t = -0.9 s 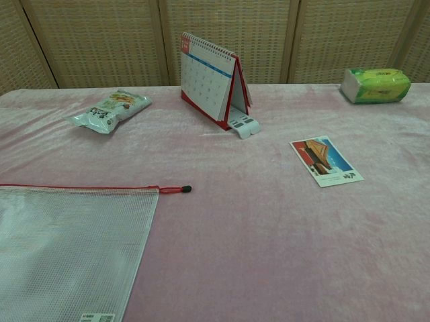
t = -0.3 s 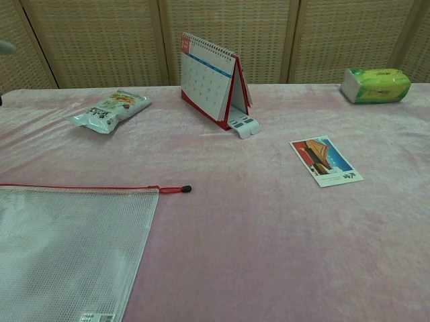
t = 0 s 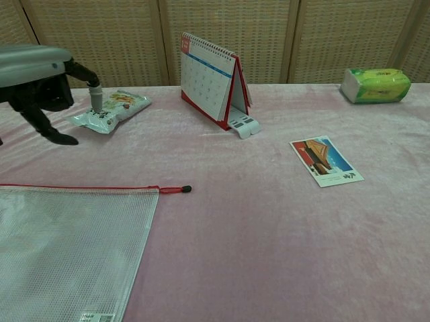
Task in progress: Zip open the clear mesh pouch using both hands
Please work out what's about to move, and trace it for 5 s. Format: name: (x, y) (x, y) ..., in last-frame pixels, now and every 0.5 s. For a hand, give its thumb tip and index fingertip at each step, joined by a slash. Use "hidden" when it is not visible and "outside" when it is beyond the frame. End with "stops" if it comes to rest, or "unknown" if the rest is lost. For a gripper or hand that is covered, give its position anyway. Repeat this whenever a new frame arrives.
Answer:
clear mesh pouch with red zipper: (48, 255) (48, 255) (48, 255) (48, 255) (48, 255) (48, 255) (49, 255) (62, 249) (104, 223) (136, 206) (155, 197)
left robot hand: (77, 142)/(98, 111) (169, 178)/(181, 161) (165, 185)/(175, 173) (168, 193)/(177, 183) (173, 197)/(181, 187) (171, 194)/(177, 188) (171, 189)/(175, 185) (180, 162)/(183, 158) (196, 107)/(197, 102) (220, 87)/(221, 82) (235, 79)/(236, 73)
right robot hand: outside outside outside outside outside outside outside outside outside (362, 134)/(334, 95) (302, 131)/(284, 109)

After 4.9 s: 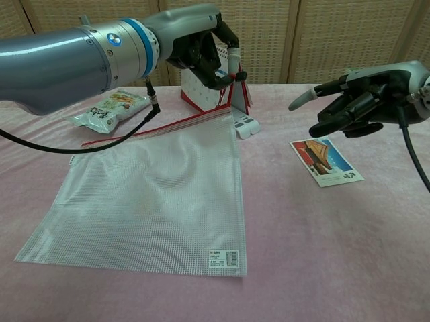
clear mesh pouch with red zipper: (152, 198) (166, 194) (175, 193) (182, 191) (190, 186) (205, 174) (224, 153) (238, 136) (245, 123) (225, 139) (199, 166)
left robot hand: (232, 80)/(233, 74) (247, 76)/(247, 70) (256, 74)/(255, 68) (262, 74)/(261, 68) (260, 75)/(259, 69) (243, 73)/(242, 67) (211, 72)/(210, 66) (167, 68)/(166, 61) (113, 65)/(114, 58) (89, 74)/(91, 47) (85, 85)/(89, 27)
right robot hand: (310, 132)/(290, 109) (267, 125)/(263, 112) (257, 121)/(261, 110) (252, 118)/(261, 109) (257, 112)/(264, 105) (265, 96)/(272, 89) (280, 69)/(287, 63) (305, 50)/(312, 47) (331, 47)/(338, 44) (336, 62)/(339, 49) (340, 82)/(337, 54)

